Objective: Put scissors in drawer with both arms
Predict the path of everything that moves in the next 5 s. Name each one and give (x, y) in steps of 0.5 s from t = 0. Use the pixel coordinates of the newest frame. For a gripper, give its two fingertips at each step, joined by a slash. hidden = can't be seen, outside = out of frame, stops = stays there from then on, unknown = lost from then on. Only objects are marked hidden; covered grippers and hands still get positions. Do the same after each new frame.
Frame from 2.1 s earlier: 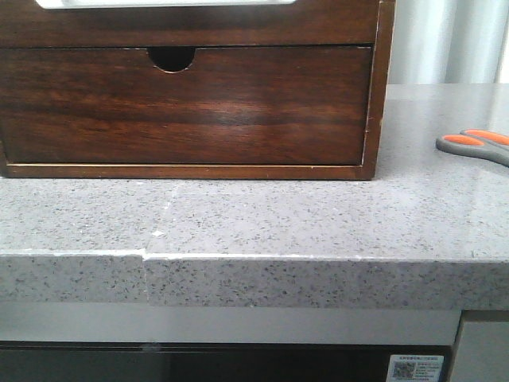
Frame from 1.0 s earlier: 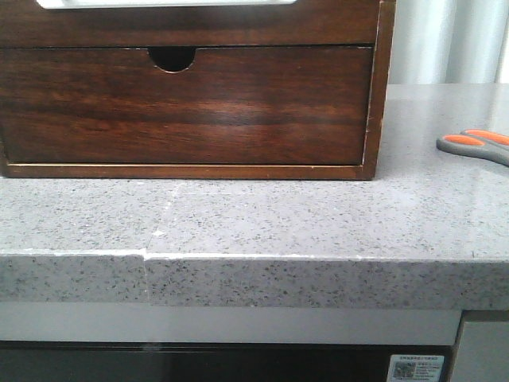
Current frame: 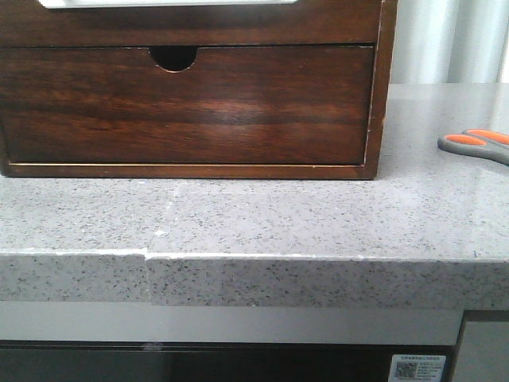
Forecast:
wooden drawer with white handle: (188, 23) (188, 23) (188, 23) (188, 23) (188, 23) (188, 23) (188, 23) (188, 23) (196, 24) (204, 23) (208, 24)
left gripper: outside (14, 3)/(10, 2) (66, 31)/(62, 27) (86, 37)/(80, 33) (84, 32)/(80, 29) (84, 36)/(79, 32) (86, 20)/(80, 17) (83, 2)/(78, 0) outside outside outside

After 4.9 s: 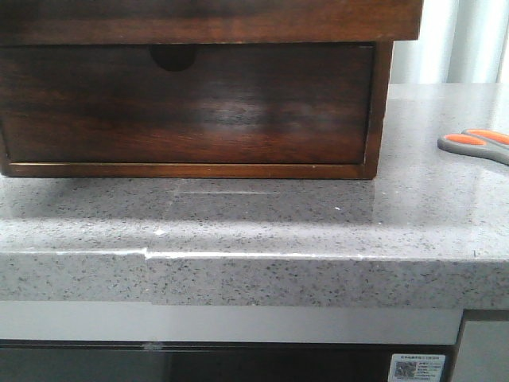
grey and orange scissors: (480, 147) (480, 147) (480, 147) (480, 147) (482, 122) (485, 81) hidden hidden hidden hidden hidden
wooden drawer with white handle: (208, 22) (208, 33) stops

